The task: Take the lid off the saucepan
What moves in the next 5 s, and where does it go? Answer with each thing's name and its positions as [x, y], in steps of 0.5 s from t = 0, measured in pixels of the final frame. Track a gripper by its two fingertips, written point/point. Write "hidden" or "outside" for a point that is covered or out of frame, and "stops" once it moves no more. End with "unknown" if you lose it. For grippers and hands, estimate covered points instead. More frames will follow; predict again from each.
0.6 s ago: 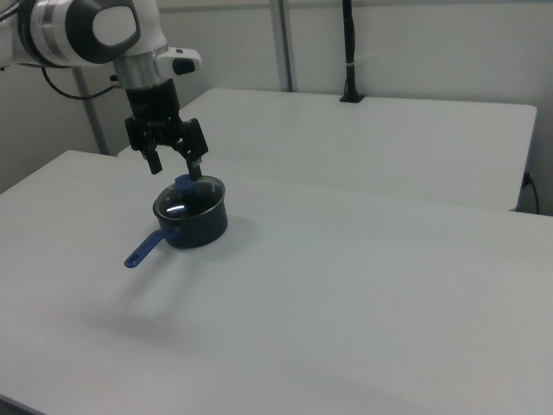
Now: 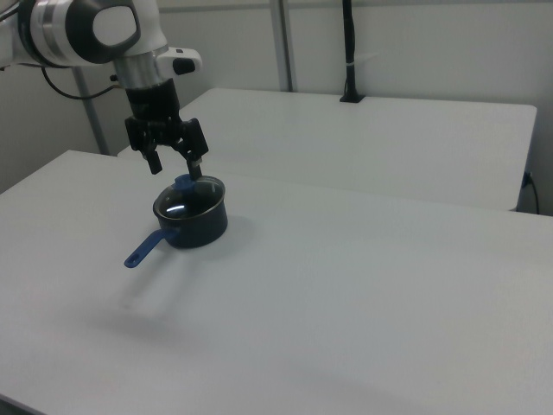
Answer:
glass lid with blue knob: [188, 196] [188, 196] [188, 196] [188, 196] [188, 196] [188, 196] [191, 196] [197, 208] [206, 232] [214, 256] [211, 281]
black robot gripper: [156, 172]/[196, 177] [161, 163]/[200, 168] [166, 153]/[203, 158] [169, 148]/[206, 153] [168, 166]/[204, 169] [167, 183]/[201, 184] [172, 186]/[201, 186] [178, 199]/[205, 199] [187, 223]/[214, 222] [196, 246]/[223, 246] [192, 272]/[219, 272]

